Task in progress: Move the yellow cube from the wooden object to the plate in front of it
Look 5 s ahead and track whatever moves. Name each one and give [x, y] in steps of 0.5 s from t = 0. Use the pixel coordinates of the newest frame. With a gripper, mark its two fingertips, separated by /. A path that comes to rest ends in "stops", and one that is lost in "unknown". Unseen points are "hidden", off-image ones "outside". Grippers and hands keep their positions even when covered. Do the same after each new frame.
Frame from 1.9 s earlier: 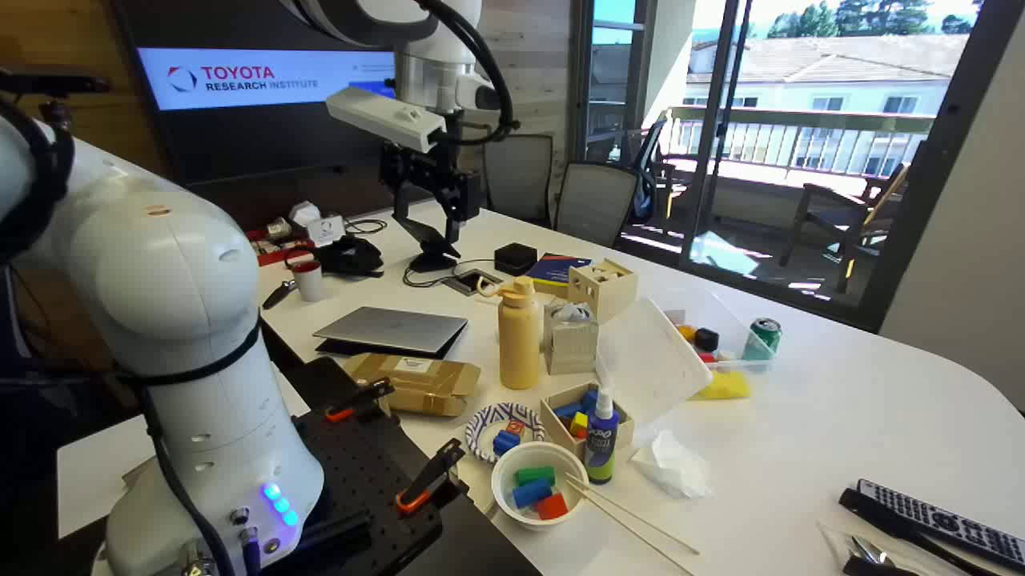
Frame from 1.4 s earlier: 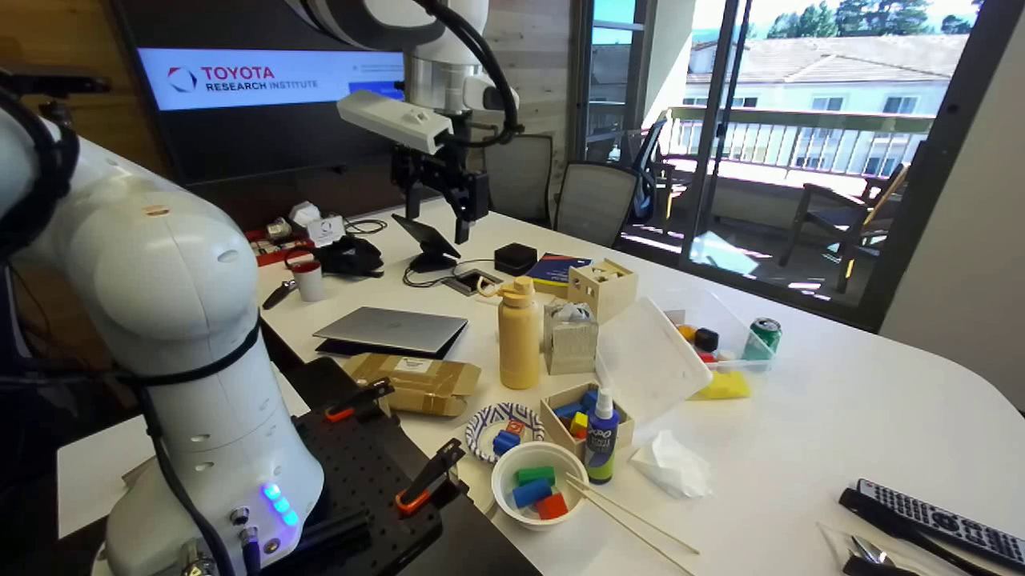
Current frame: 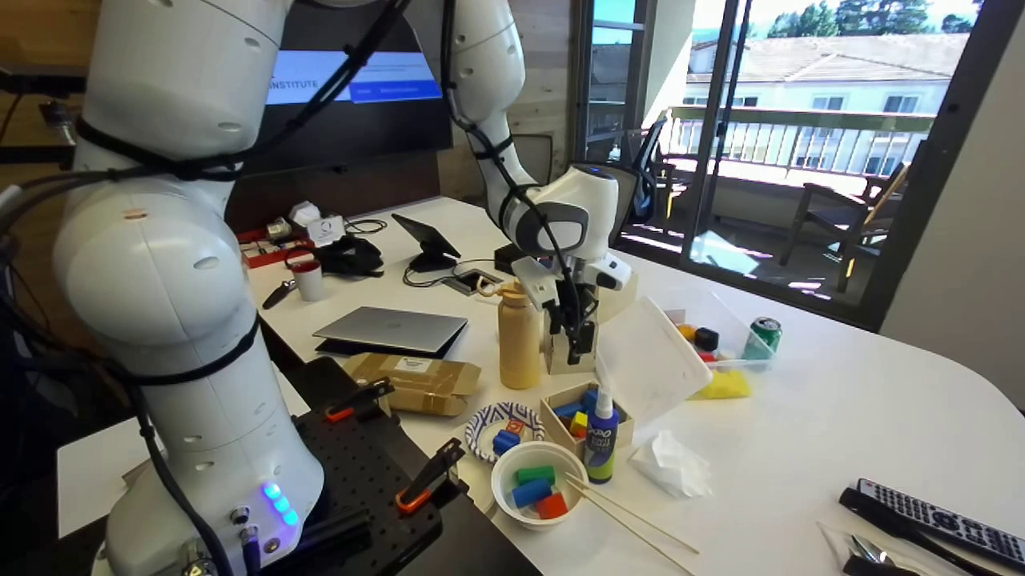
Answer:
gripper: [574, 362]/[556, 335] [570, 379]/[562, 350] [572, 409]/[571, 380] [570, 422]/[572, 393] [571, 425]/[574, 396] [572, 427]/[574, 401] [572, 425]/[574, 412] [581, 421]/[583, 394] [593, 414]/[594, 387] stops

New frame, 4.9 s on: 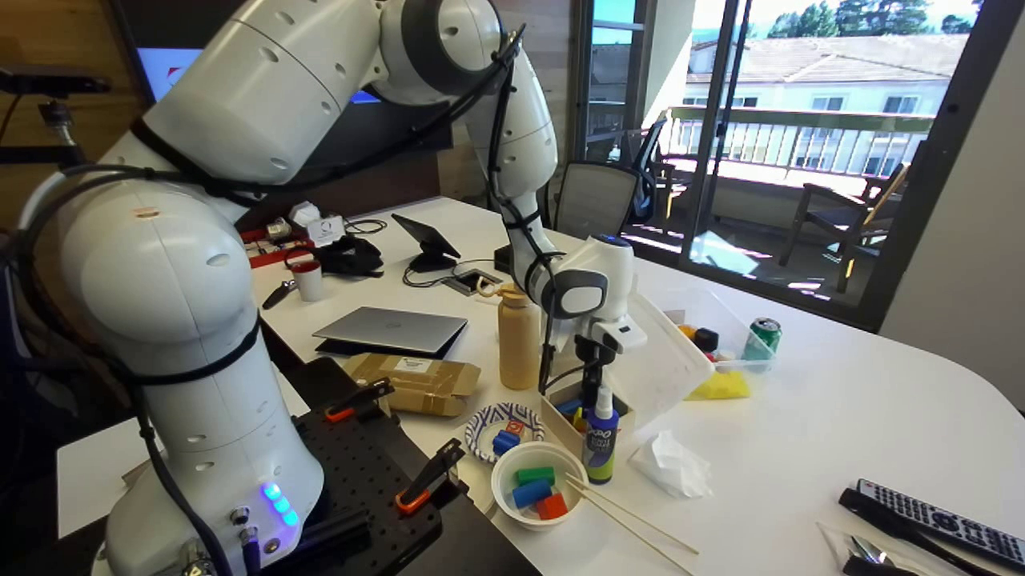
gripper: [589, 417]/[590, 389] [585, 419]/[589, 390] [578, 425]/[586, 395] [577, 426]/[585, 396] [580, 424]/[587, 394] [580, 421]/[587, 392] [578, 423]/[585, 394] [580, 425]/[586, 397] [581, 427]/[586, 405] [583, 422]/[585, 410] [586, 412]/[588, 401]

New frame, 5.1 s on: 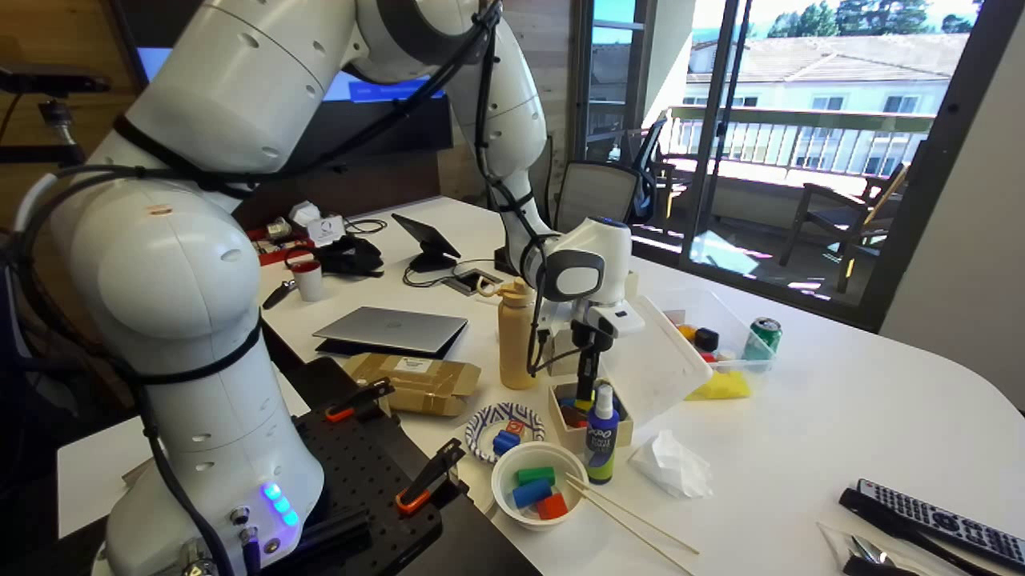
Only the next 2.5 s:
yellow cube: [583, 403] [550, 393] [525, 403] [511, 404] [498, 407] [495, 414]
gripper: [585, 404]/[586, 393] [549, 391]/[551, 381] [526, 405]/[530, 395] [513, 403]/[516, 393] [497, 407]/[501, 397] [494, 417]/[499, 406]

